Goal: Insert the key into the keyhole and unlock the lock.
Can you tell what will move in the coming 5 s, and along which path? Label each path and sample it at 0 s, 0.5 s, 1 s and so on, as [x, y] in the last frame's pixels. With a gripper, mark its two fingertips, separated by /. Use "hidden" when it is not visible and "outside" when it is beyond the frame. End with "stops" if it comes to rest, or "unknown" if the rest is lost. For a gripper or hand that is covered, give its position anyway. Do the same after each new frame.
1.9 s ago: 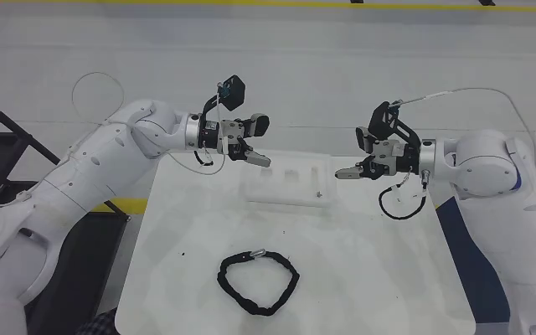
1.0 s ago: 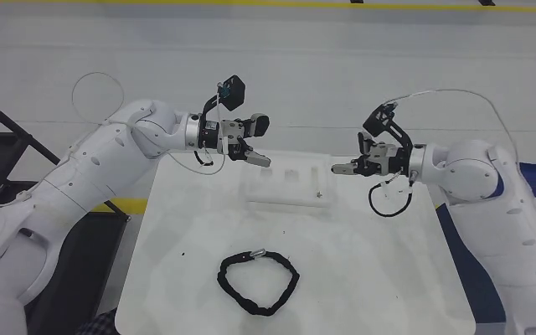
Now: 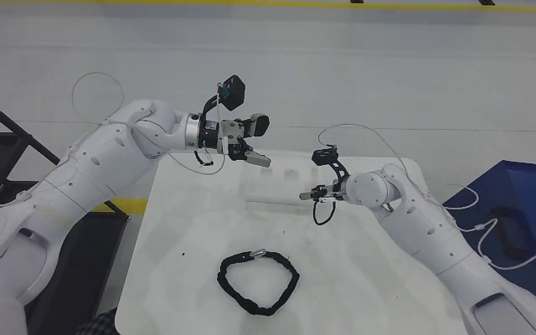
small metal key: hidden hidden [319, 194] [317, 196] [317, 183] [326, 179] [336, 173] [344, 167] stops
white foam block: [287, 179] [287, 179] [287, 179] [284, 182] [281, 188] stops
robot's left gripper: [267, 122]/[269, 164] [267, 122]/[269, 164] [267, 122]/[269, 164] [267, 122]/[269, 164] [267, 122]/[269, 164] [267, 122]/[269, 164] [267, 122]/[269, 164] [267, 122]/[269, 164] [277, 150]/[275, 198] [273, 193]/[267, 240] [270, 212]/[263, 257]
robot's right gripper: [298, 197]/[333, 189] [305, 196]/[326, 193] [311, 195]/[321, 194] [316, 195]/[317, 195] [318, 182]/[318, 182] [316, 181]/[317, 181] [339, 168]/[340, 168] [346, 164]/[347, 164] stops

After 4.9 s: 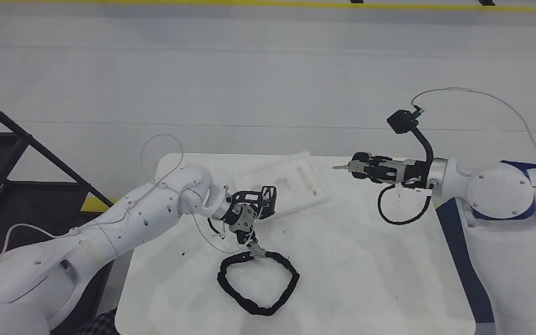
small metal key: [344, 167] [344, 167] [344, 167] [344, 167] [344, 167] [344, 167] [344, 167] [344, 170] [345, 181] [353, 188] [353, 188]
black chain lock: [258, 281] [258, 281] [258, 281] [258, 281] [258, 281] [258, 281] [259, 279] [261, 276] [272, 264] [297, 237] [306, 228]
robot's left gripper: [270, 212]/[263, 257] [270, 212]/[263, 257] [264, 209]/[260, 255] [256, 222]/[248, 271] [262, 226]/[254, 273] [257, 230]/[247, 275] [259, 246]/[256, 261] [262, 241]/[262, 242] [281, 233]/[281, 235] [306, 212]/[305, 214] [331, 193]/[330, 195]
robot's right gripper: [346, 164]/[347, 164] [346, 164]/[347, 164] [346, 164]/[347, 164] [346, 164]/[347, 164] [346, 164]/[347, 164] [346, 164]/[347, 164] [346, 164]/[347, 164] [346, 164]/[347, 164] [343, 181]/[344, 181] [353, 184]/[354, 184] [355, 183]/[356, 183]

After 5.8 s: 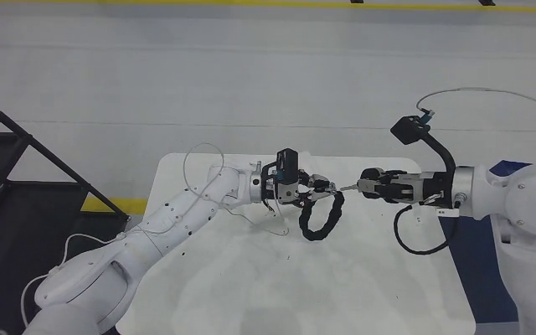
black chain lock: [322, 214] [332, 204] [335, 207] [336, 205] [336, 206] [336, 207] [336, 208] [335, 209] [328, 211] [321, 214] [321, 220]
robot's left gripper: [331, 186]/[331, 188] [341, 179]/[341, 181] [344, 184]/[344, 186] [345, 183]/[345, 185] [345, 183]/[346, 185] [345, 184]/[346, 186] [346, 185]/[347, 187] [347, 186]/[347, 188] [338, 184]/[339, 186] [335, 187]/[335, 189] [336, 195]/[336, 197]
robot's right gripper: [355, 184]/[355, 184] [360, 185]/[361, 185] [364, 183]/[365, 183] [360, 185]/[361, 184] [360, 183]/[361, 183] [358, 184]/[359, 184] [357, 186]/[358, 186] [350, 186]/[356, 185] [334, 199]/[380, 165] [348, 235]/[367, 178] [349, 242]/[362, 184]

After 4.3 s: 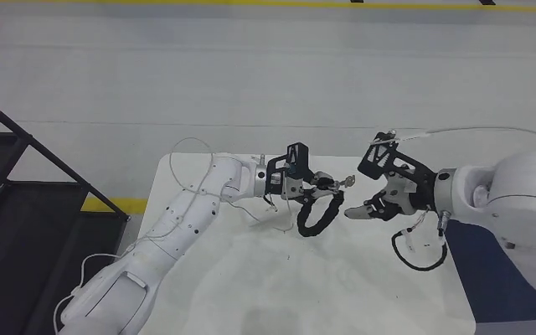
small metal key: [346, 183] [349, 189] [350, 194] [350, 195] [350, 196] [350, 198] [350, 200] [350, 202] [351, 197] [353, 186] [355, 181]
black chain lock: [321, 211] [321, 218] [321, 223] [321, 224] [320, 225] [320, 226] [320, 227] [322, 228] [324, 224] [326, 217] [330, 216]
robot's left gripper: [334, 184]/[334, 186] [335, 193]/[335, 195] [337, 197]/[337, 199] [336, 198]/[336, 200] [338, 202]/[338, 204] [337, 201]/[337, 203] [337, 201]/[337, 203] [339, 205]/[339, 207] [342, 203]/[342, 205] [339, 183]/[339, 185] [344, 185]/[344, 187]
robot's right gripper: [344, 217]/[373, 166] [349, 242]/[362, 184] [353, 235]/[361, 173] [351, 223]/[351, 169] [344, 207]/[344, 189] [344, 207]/[344, 193] [343, 203]/[343, 202] [342, 201]/[342, 201] [341, 200]/[341, 199] [355, 220]/[370, 180] [343, 221]/[359, 179]

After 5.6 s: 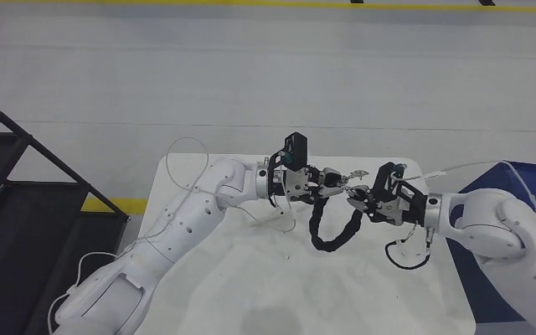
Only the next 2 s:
small metal key: [357, 175] [348, 199] [339, 224] [338, 244] [344, 262]
black chain lock: [335, 214] [336, 227] [337, 240] [337, 247] [336, 251]
robot's left gripper: [343, 181]/[343, 183] [324, 189]/[325, 190] [322, 220]/[322, 222] [325, 234]/[323, 256] [322, 178]/[323, 224]
robot's right gripper: [346, 198]/[347, 197] [365, 215]/[365, 213] [360, 242]/[371, 196] [369, 237]/[383, 183] [366, 232]/[373, 175]

